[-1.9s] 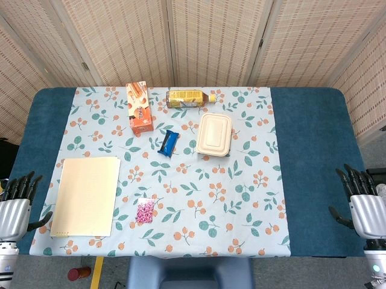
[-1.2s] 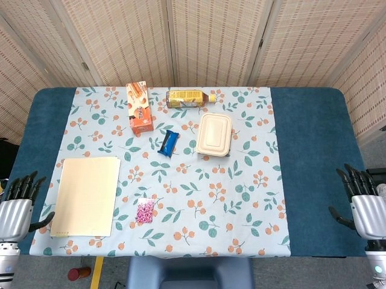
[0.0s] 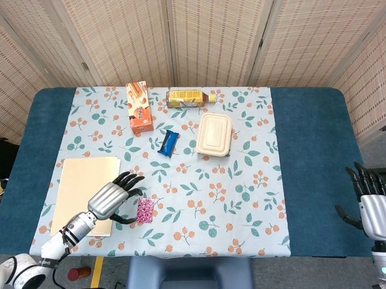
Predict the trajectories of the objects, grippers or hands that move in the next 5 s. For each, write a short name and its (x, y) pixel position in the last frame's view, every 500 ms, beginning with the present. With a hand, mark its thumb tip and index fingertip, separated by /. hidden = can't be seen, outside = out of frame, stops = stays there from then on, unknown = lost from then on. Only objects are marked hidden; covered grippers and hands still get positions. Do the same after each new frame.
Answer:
pink patterned playing card: (145, 210) (145, 210) (145, 210) (145, 210) (144, 208) (139, 199) (136, 193) (136, 193) (135, 190) (134, 186) (135, 181)
pink patterned playing card: (145, 210) (145, 210) (145, 210) (145, 210) (144, 209) (142, 203) (141, 202) stops
left robot hand: (135, 220)/(142, 194) (147, 225)/(145, 201) (146, 231)/(146, 205) (145, 236)/(147, 209) (144, 237)/(145, 211) (141, 226)/(140, 199) (137, 217)/(135, 191) (137, 229)/(136, 202) (137, 229)/(135, 202) (135, 221)/(132, 196) (134, 213)/(130, 189)

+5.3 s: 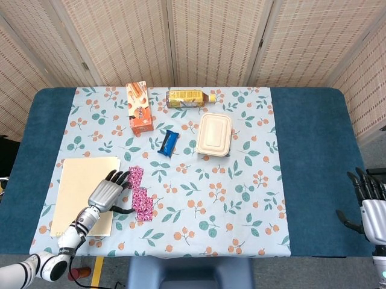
pink patterned playing card: (139, 200) (139, 200) (139, 200) (139, 200) (132, 200) (131, 200) stops
left robot hand: (134, 210)/(128, 185) (137, 210)/(132, 184) (142, 226)/(141, 198) (144, 227)/(143, 200) (134, 228)/(132, 201) (134, 230)/(131, 202) (136, 231)/(134, 203) (133, 230)/(131, 203) (137, 230)/(138, 202) (141, 227)/(145, 199) (144, 223)/(148, 198)
right robot hand: (337, 211)/(348, 173) (338, 211)/(349, 173) (337, 211)/(347, 173) (337, 212)/(348, 174) (337, 212)/(348, 174) (339, 213)/(350, 175) (340, 213)/(352, 175) (339, 213)/(352, 175) (341, 214)/(354, 176) (343, 214)/(356, 177) (345, 214)/(359, 177)

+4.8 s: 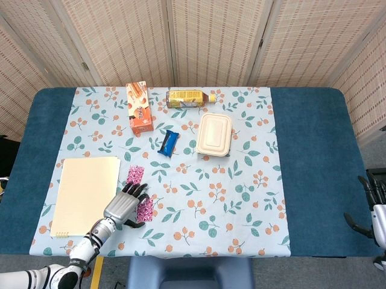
pink patterned playing card: (145, 210) (145, 210) (145, 210) (144, 209) (141, 206) (134, 189) (133, 178) stops
left robot hand: (144, 223)/(148, 198) (145, 223)/(148, 197) (145, 223)/(148, 197) (144, 222)/(147, 197) (140, 219)/(143, 194) (133, 202)/(138, 177) (133, 190)/(136, 165) (133, 188)/(136, 163) (132, 188)/(136, 163) (129, 189)/(134, 162) (123, 198)/(126, 171)

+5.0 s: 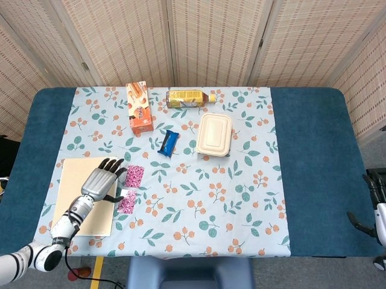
pink patterned playing card: (126, 202) (126, 202) (126, 202) (126, 202) (126, 202) (124, 201) (130, 188) (133, 177) stops
left robot hand: (123, 197)/(126, 170) (123, 212)/(127, 183) (124, 217)/(128, 189) (126, 216)/(130, 189) (126, 215)/(129, 189) (123, 213)/(127, 188) (128, 200)/(132, 174) (132, 188)/(137, 164) (133, 187)/(138, 163) (130, 188)/(136, 163) (118, 178)/(121, 148)

